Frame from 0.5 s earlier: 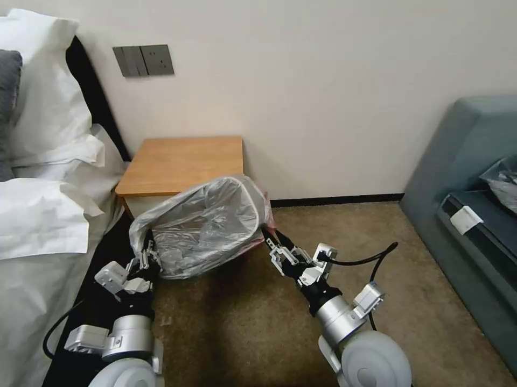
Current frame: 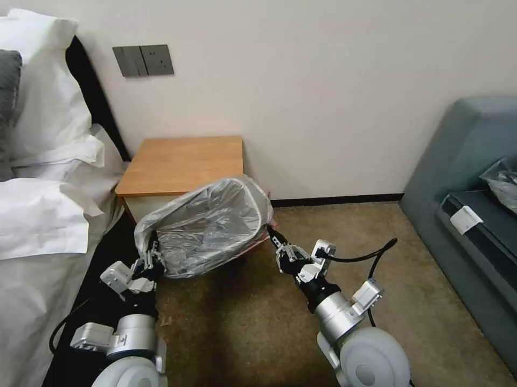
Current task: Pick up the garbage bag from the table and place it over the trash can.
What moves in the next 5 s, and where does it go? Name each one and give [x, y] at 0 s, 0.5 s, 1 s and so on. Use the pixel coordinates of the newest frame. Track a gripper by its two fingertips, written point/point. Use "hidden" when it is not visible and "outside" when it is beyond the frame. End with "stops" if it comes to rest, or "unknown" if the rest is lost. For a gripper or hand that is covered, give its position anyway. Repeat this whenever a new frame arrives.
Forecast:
trash can lined with gray bag: [205, 227] [206, 230] [207, 232] [212, 256] [218, 275] [222, 279] [227, 282] [230, 283] [231, 282] [235, 284] [245, 294]
robot's left gripper: [152, 233]/[153, 232] [157, 233]/[159, 232] [163, 233]/[164, 232] [163, 246]/[165, 245] [173, 257]/[175, 257] [176, 255]/[179, 255] [184, 257]/[187, 257] [187, 257]/[190, 257] [181, 263]/[183, 263] [189, 271]/[191, 271] [196, 280]/[198, 280]
robot's right gripper: [269, 230]/[269, 230] [273, 233]/[273, 233] [280, 236]/[279, 236] [305, 206]/[297, 210] [236, 257]/[236, 258] [221, 268]/[221, 268] [211, 268]/[211, 269] [214, 269]/[214, 269] [214, 274]/[214, 274] [261, 225]/[252, 232] [316, 228]/[286, 235]

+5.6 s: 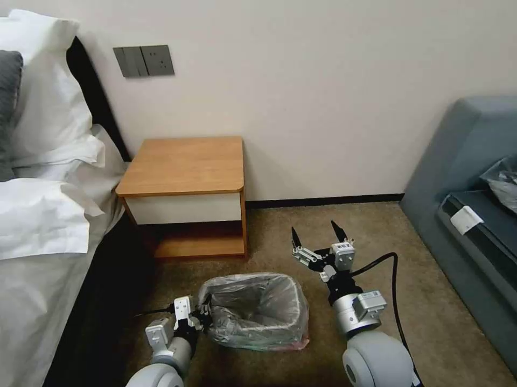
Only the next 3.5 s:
trash can lined with gray bag: [254, 311] [254, 310] [259, 302] stops
robot's left gripper: [209, 297]/[211, 297] [205, 296]/[213, 294] [192, 290]/[219, 284] [182, 288]/[215, 280] [199, 301]/[229, 292] [187, 283]/[219, 276] [164, 263]/[200, 259] [163, 261]/[200, 259]
robot's right gripper: [332, 224]/[293, 230] [330, 228]/[291, 235] [322, 232]/[284, 240] [314, 234]/[277, 243] [310, 233]/[273, 242] [308, 233]/[271, 242] [321, 244]/[285, 251] [322, 244]/[286, 251]

